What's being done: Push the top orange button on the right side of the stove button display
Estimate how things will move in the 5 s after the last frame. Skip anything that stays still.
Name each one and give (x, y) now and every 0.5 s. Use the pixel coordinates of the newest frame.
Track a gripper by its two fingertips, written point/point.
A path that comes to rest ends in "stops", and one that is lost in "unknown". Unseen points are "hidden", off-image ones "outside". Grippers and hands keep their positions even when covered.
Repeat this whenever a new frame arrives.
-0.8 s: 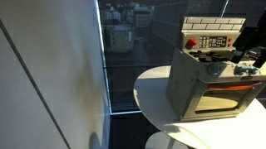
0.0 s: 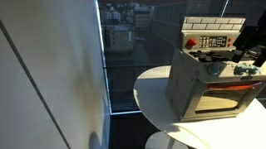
black robot gripper: (235, 61)/(256, 66) (237, 49)/(259, 53) (245, 39)/(264, 42) (248, 36)/(264, 40) (251, 34)/(264, 37) (251, 33)/(264, 37) (251, 33)/(264, 36) (249, 35)/(264, 38) (244, 38)/(264, 40) (239, 39)/(261, 41) (236, 40)/(258, 42)

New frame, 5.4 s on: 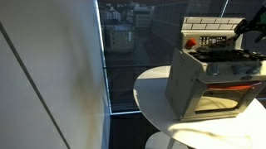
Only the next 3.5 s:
black robot gripper: (234, 40)/(256, 42) (233, 41)/(255, 42) (232, 41)/(254, 43) (231, 41)/(253, 43) (231, 41)/(252, 43) (231, 41)/(252, 43) (234, 42)/(255, 45) (243, 41)/(262, 44)

